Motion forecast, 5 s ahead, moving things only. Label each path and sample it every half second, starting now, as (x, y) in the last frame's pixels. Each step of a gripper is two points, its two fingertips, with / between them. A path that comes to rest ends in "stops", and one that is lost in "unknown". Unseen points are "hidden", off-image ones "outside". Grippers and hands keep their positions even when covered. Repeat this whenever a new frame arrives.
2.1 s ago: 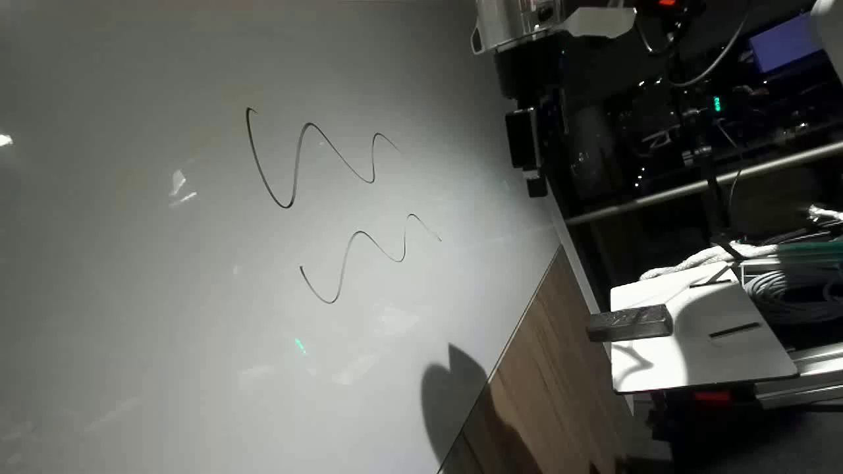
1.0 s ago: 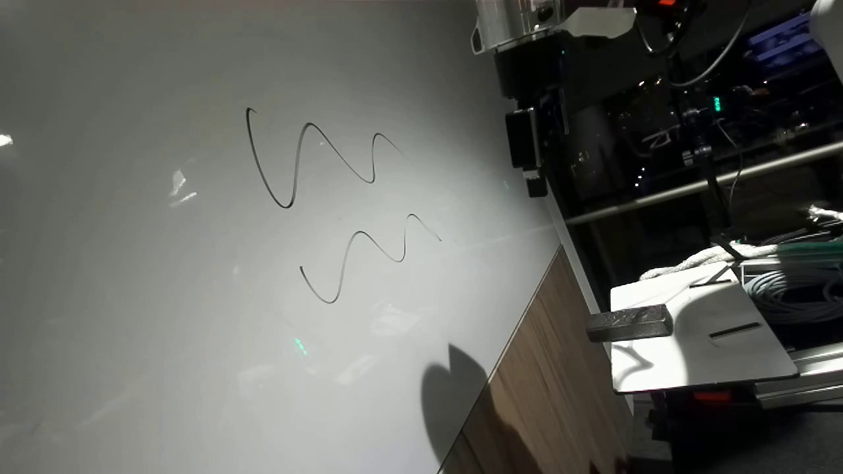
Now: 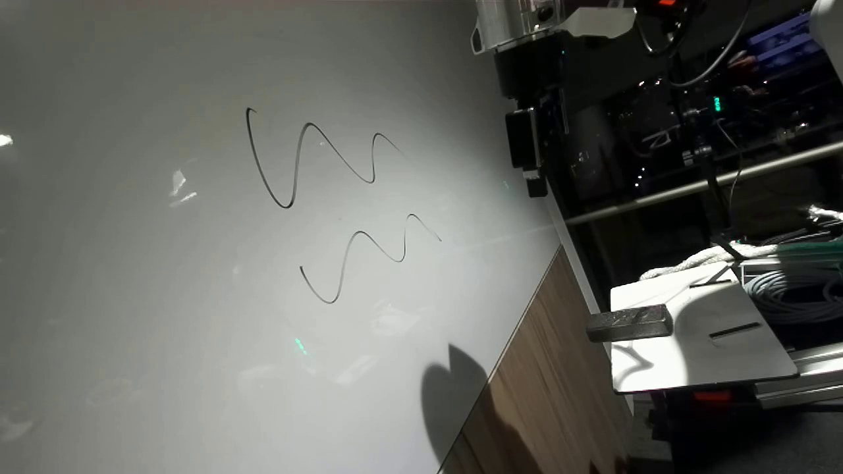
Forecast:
gripper: (556, 170)/(540, 194) (556, 170)/(540, 194) (556, 170)/(540, 194) (566, 170)/(550, 194) (594, 183)/(583, 208) (595, 216)/(586, 242) (604, 237)/(598, 265) (613, 251)/(609, 281) (617, 268)/(612, 298) (628, 286)/(621, 318) (640, 294)/(637, 327)

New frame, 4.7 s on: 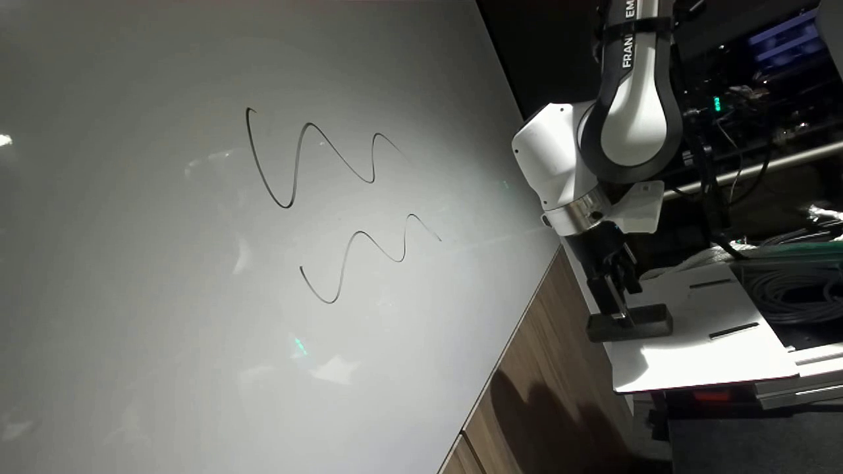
black whiteboard eraser: (630, 324) (630, 324) (630, 324) (630, 324) (630, 324) (608, 315) (576, 299) (489, 237) (373, 170) (267, 120) (228, 100)
gripper: (635, 293)/(630, 326) (642, 294)/(639, 327) (645, 299)/(644, 333) (645, 301)/(644, 336) (646, 309)/(645, 332) (642, 310)/(641, 330) (593, 288)/(592, 307) (521, 233)/(517, 251) (399, 164)/(388, 180) (290, 121)/(272, 136) (259, 111)/(239, 126)

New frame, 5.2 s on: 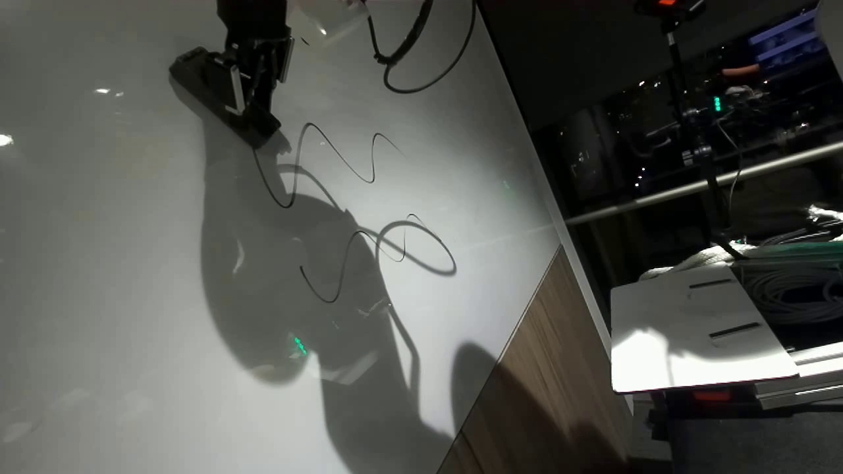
black whiteboard eraser: (224, 97) (272, 113) (328, 133) (372, 147) (410, 155) (429, 159) (414, 154) (385, 143) (381, 116) (383, 105) (378, 120)
gripper: (260, 111)/(240, 126) (283, 118)/(264, 132) (349, 143)/(334, 157) (390, 156)/(377, 169) (425, 161)/(414, 174) (446, 166)/(436, 178) (426, 167)/(416, 180) (397, 149)/(388, 163) (396, 122)/(389, 136) (398, 110)/(392, 123) (394, 126)/(387, 140)

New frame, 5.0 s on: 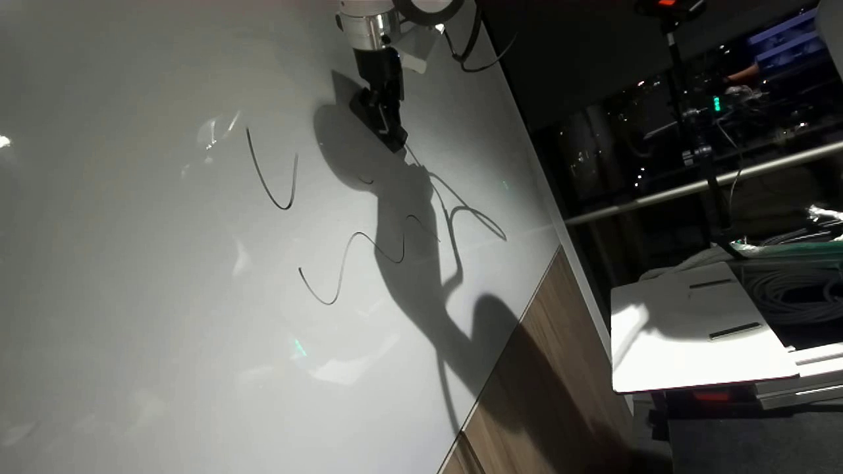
black whiteboard eraser: (378, 120) (368, 151) (334, 182) (296, 214) (287, 158) (285, 100) (291, 89) (270, 151) (253, 190) (253, 146) (273, 51)
gripper: (394, 126)/(387, 140) (386, 154)/(379, 171) (361, 204)/(355, 223) (324, 219)/(316, 242) (304, 180)/(297, 202) (312, 98)/(304, 116) (321, 91)/(312, 106) (294, 167)/(287, 188) (286, 188)/(279, 212) (283, 148)/(278, 169) (300, 60)/(292, 77)

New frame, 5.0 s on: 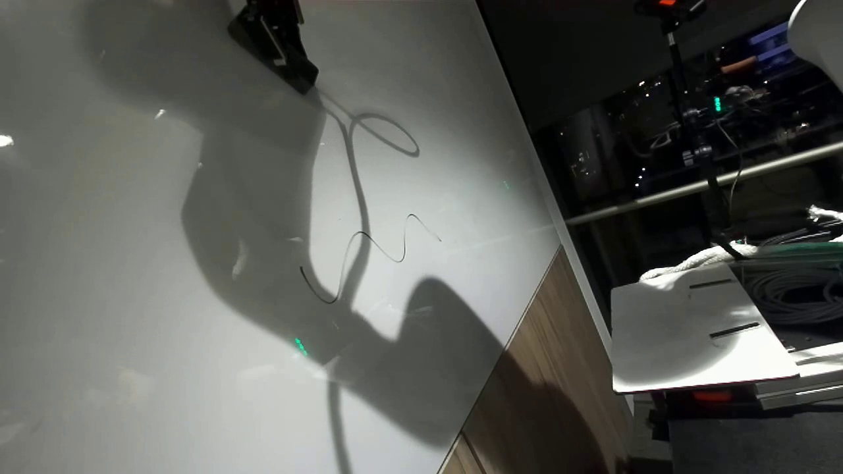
black whiteboard eraser: (273, 51) (334, 120) (403, 187) (433, 206) (428, 213) (414, 216) (387, 230) (346, 262) (311, 288) (280, 310) (336, 354)
gripper: (300, 60)/(292, 77) (357, 127)/(349, 143) (424, 195)/(416, 210) (448, 211)/(439, 224) (443, 220)/(435, 232) (432, 220)/(424, 233) (406, 231)/(397, 247) (371, 264)/(360, 283) (335, 298)/(322, 322) (310, 308)/(293, 335) (367, 339)/(355, 371)

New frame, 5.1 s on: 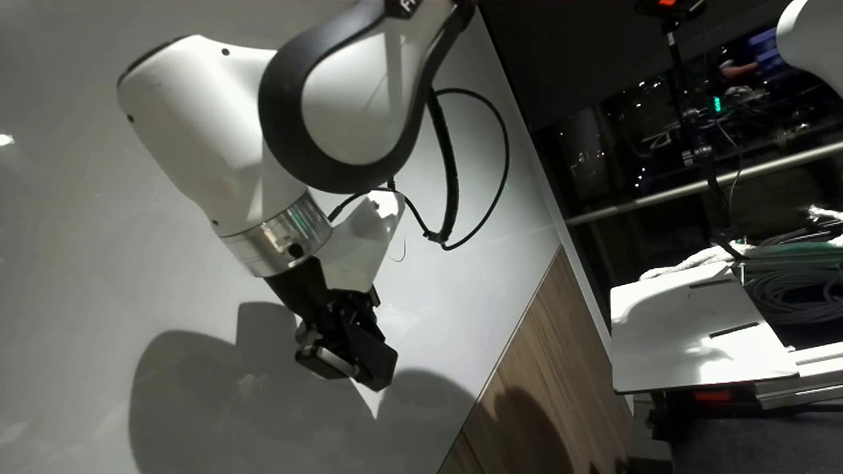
black whiteboard eraser: (346, 361) (350, 294) (320, 261) (316, 276) (311, 292) (348, 243) (391, 219) (396, 216) (384, 236) (376, 257) (381, 253)
gripper: (376, 342)/(366, 375) (374, 282)/(364, 309) (346, 256)/(333, 279) (328, 306)/(315, 334) (332, 293)/(320, 321) (370, 232)/(361, 253) (411, 213)/(403, 230) (412, 215)/(403, 232) (403, 234)/(393, 252) (394, 258)/(385, 278) (399, 252)/(391, 271)

